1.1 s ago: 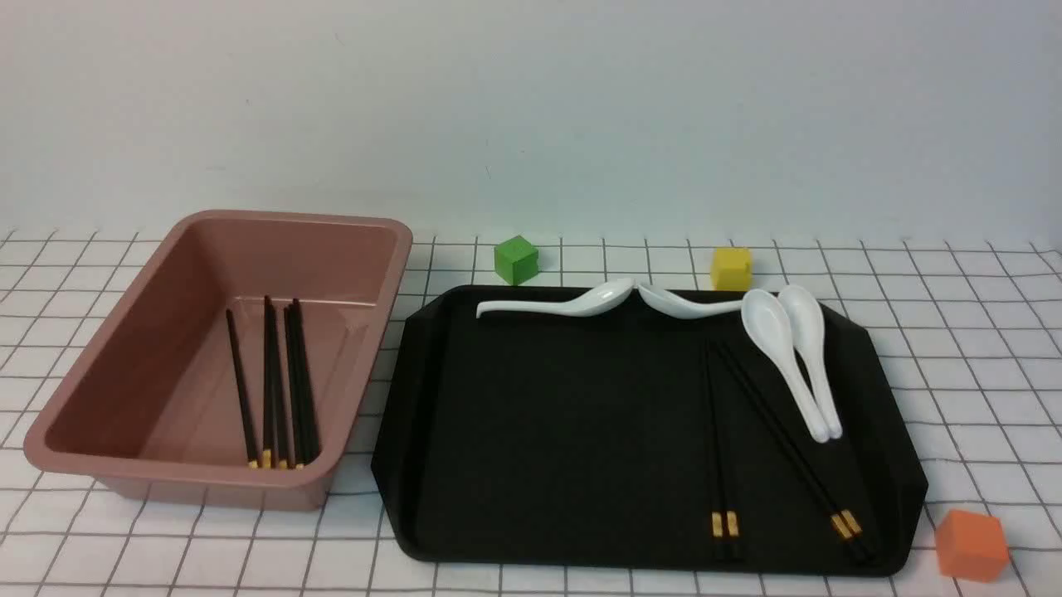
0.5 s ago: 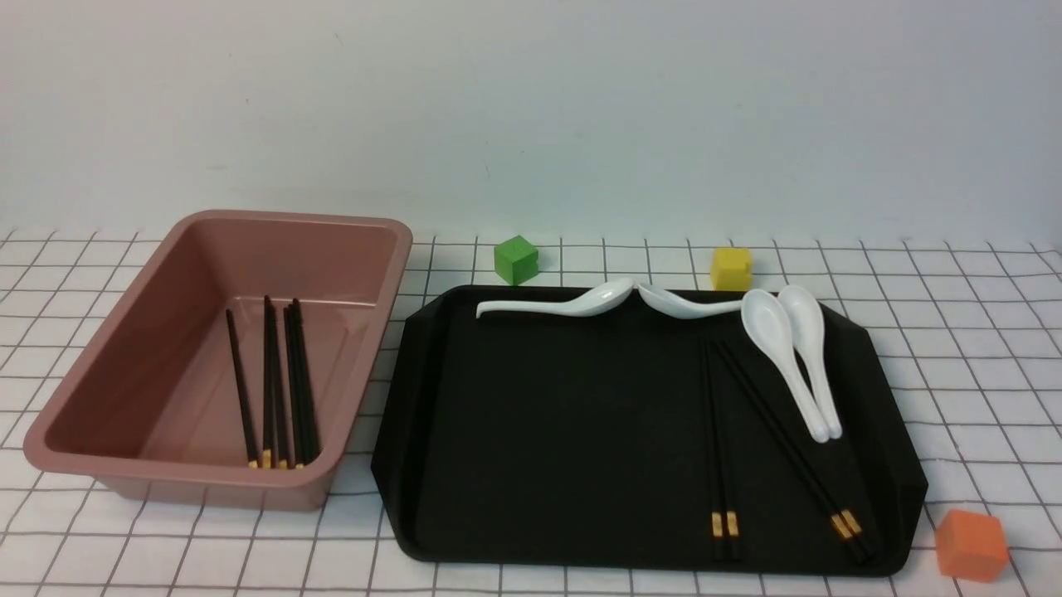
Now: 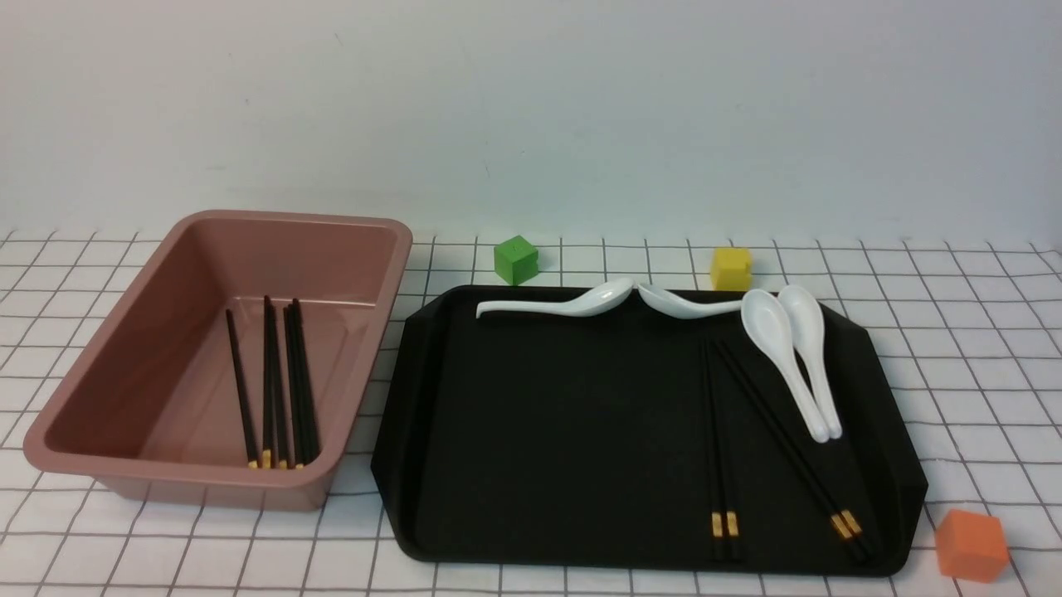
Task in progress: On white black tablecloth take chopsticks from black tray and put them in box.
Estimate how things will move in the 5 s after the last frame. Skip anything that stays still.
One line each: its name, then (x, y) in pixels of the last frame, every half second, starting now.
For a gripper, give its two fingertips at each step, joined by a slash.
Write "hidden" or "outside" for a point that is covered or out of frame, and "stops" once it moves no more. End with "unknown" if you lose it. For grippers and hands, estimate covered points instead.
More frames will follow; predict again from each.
pair of black chopsticks with gold bands: (719, 448) (719, 448) (719, 448) (719, 448) (719, 448) (717, 448) (659, 419) (358, 222) (282, 374) (300, 383) (300, 383)
robot's right gripper: outside outside (1056, 540)/outside (1009, 533)/(1016, 533) (757, 431)/(799, 427) (695, 436)/(735, 436) (689, 433)/(708, 434) (309, 225)/(330, 226) (260, 304)/(298, 302) outside (1032, 257)/(1034, 256)

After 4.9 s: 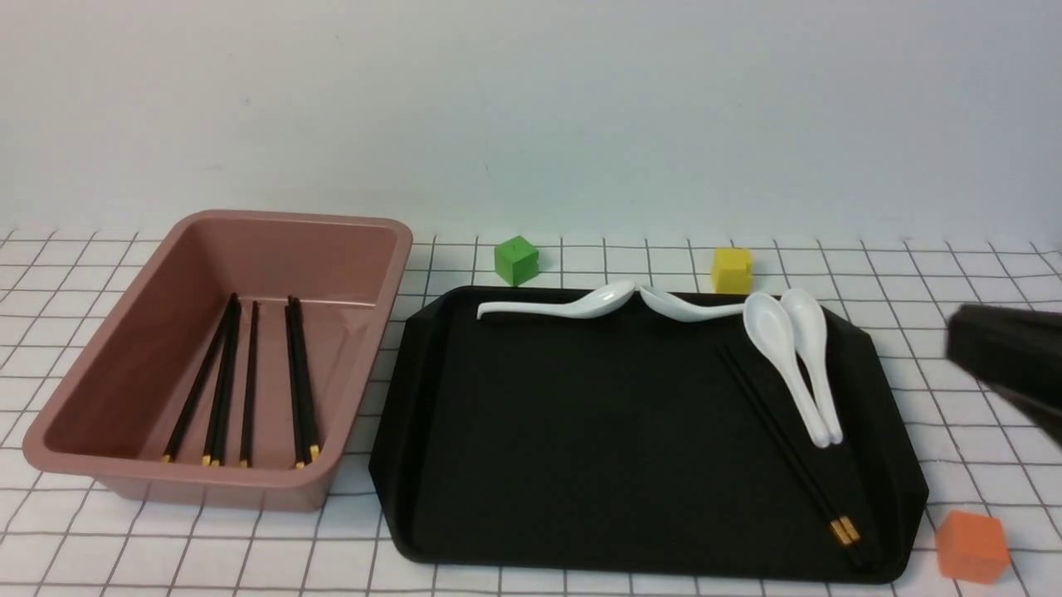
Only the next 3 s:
robot's right gripper: (969, 264)/(971, 262) outside outside outside outside stops

